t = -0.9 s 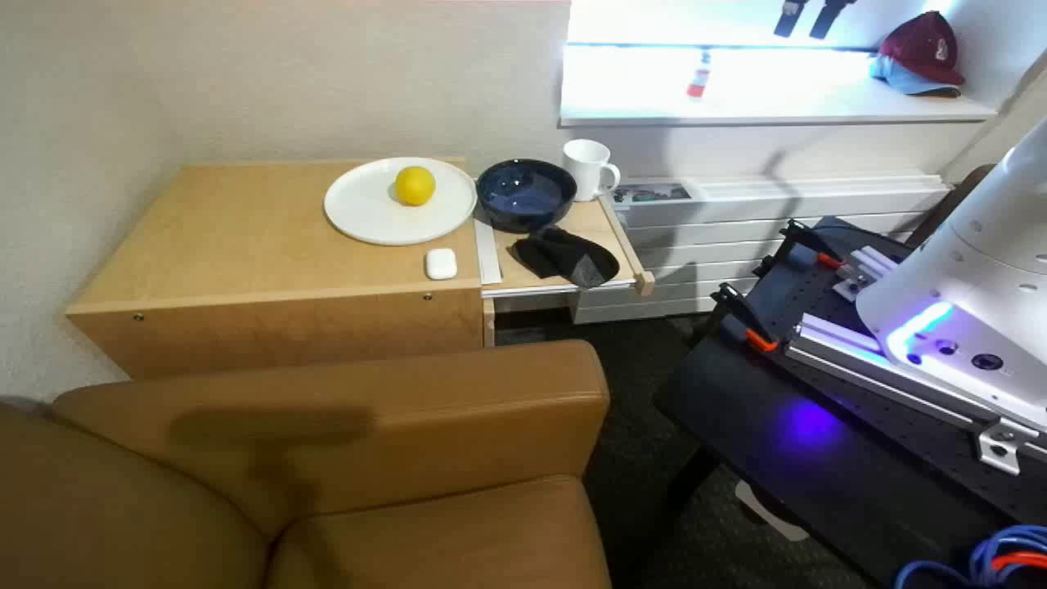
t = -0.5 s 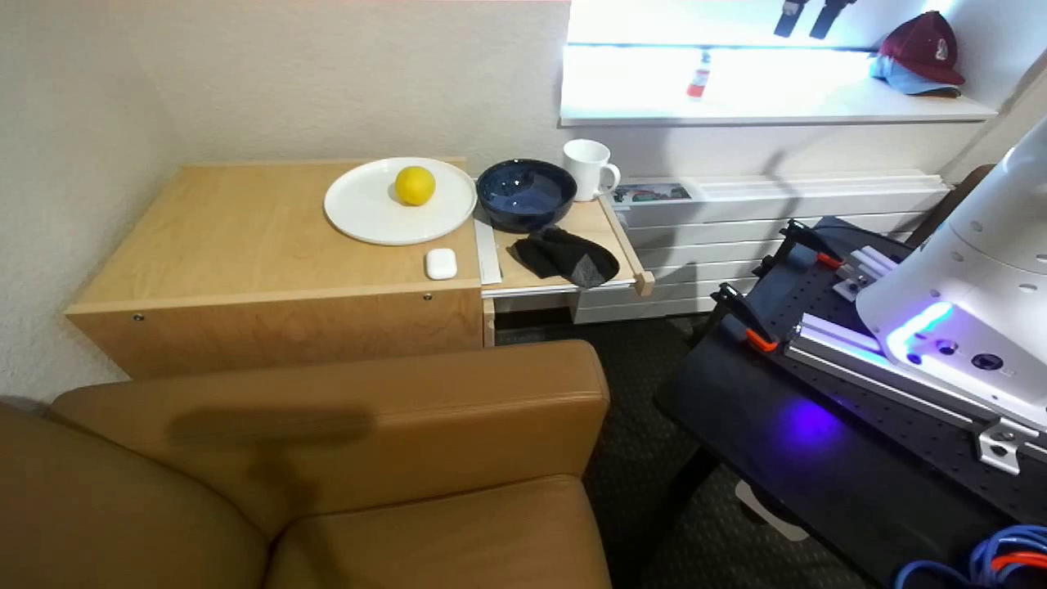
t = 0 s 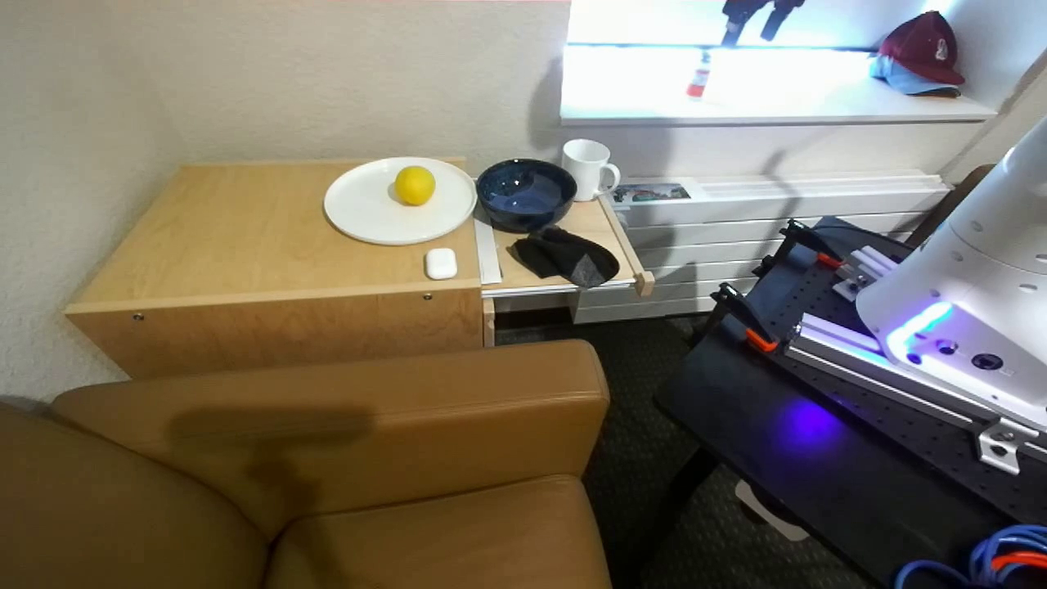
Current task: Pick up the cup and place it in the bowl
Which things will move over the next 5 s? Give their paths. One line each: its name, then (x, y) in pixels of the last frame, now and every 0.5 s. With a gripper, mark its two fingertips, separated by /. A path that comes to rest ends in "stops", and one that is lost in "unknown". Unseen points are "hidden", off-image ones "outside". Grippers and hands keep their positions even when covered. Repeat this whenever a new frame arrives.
white mug: (587, 170) (587, 170) (587, 170) (587, 170) (587, 170) (587, 170) (590, 170) (592, 170) (591, 166) (585, 137) (578, 133)
gripper: (762, 37)/(727, 47) (694, 80)/(660, 84) (679, 84)/(645, 88) (647, 117)/(610, 119) (633, 129)/(595, 131) (633, 145)/(595, 150) (634, 157)/(604, 162) (620, 162)/(610, 164) (611, 159)/(608, 160) (604, 123)/(602, 123) (620, 86)/(618, 86)

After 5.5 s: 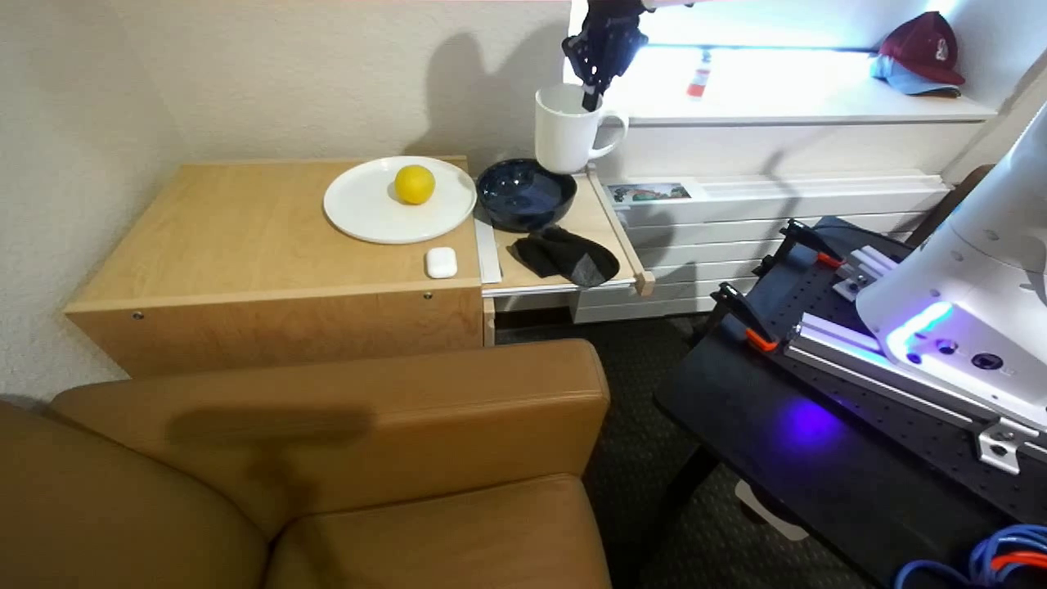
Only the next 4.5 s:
white mug: (571, 129) (568, 136) (548, 137) (543, 148) (531, 157) (526, 167) (523, 176) stops
gripper: (591, 106)/(588, 107) (589, 116)/(586, 117) (573, 126)/(570, 126) (570, 138)/(567, 137) (556, 152)/(553, 152) (552, 160)/(549, 160) (549, 175)/(547, 175) (546, 175)/(542, 175) (561, 169)/(531, 166) (586, 125)/(537, 115)

